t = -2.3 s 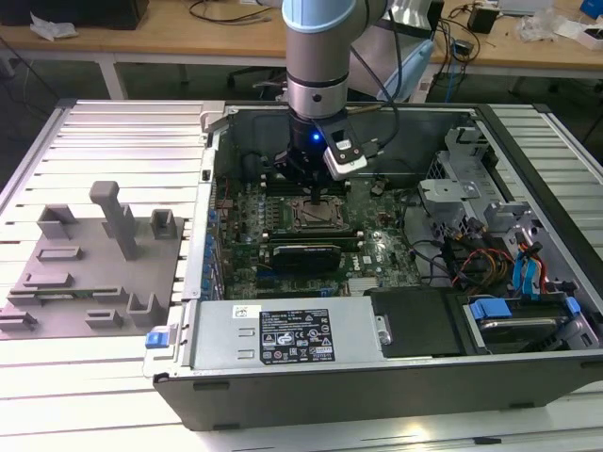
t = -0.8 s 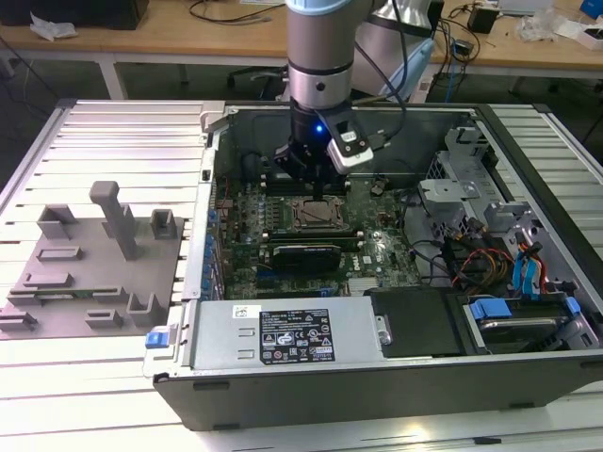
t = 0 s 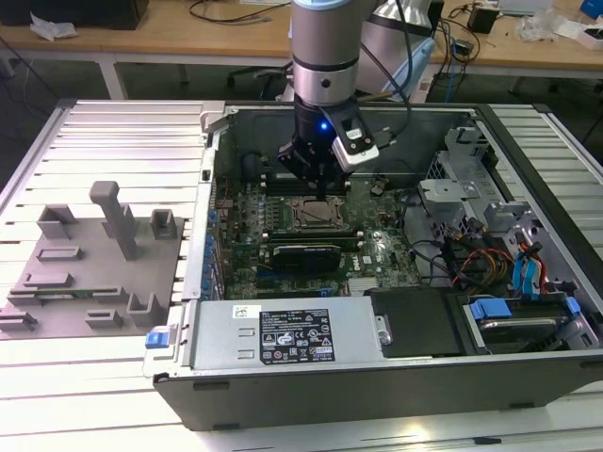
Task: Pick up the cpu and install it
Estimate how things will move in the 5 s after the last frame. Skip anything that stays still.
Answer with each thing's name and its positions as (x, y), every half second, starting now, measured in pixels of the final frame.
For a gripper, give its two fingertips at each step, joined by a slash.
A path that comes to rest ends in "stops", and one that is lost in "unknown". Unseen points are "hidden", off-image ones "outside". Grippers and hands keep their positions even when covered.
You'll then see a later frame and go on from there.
gripper: (321, 199)/(321, 199) (321, 199)/(321, 199) (321, 199)/(321, 199) (321, 200)/(321, 200) (322, 204)/(321, 204) (322, 206)/(322, 206) (323, 211)/(322, 211) (324, 217)/(323, 217) (323, 219)/(323, 219) (319, 220)/(319, 220) (316, 222)/(315, 222)

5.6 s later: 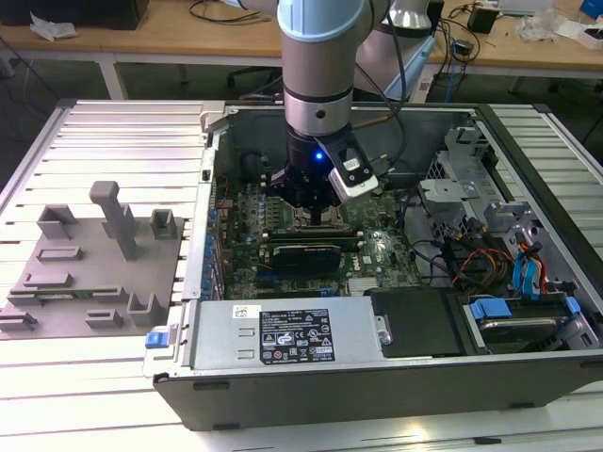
gripper: (315, 223)/(315, 223) (315, 223)/(314, 223) (314, 223)/(313, 224) (310, 224)/(309, 224) (305, 226)/(304, 226) (302, 228)/(302, 228) (301, 229)/(301, 229) (301, 230)/(300, 230) (299, 230)/(298, 230) (297, 231)/(296, 231) (295, 227)/(295, 227)

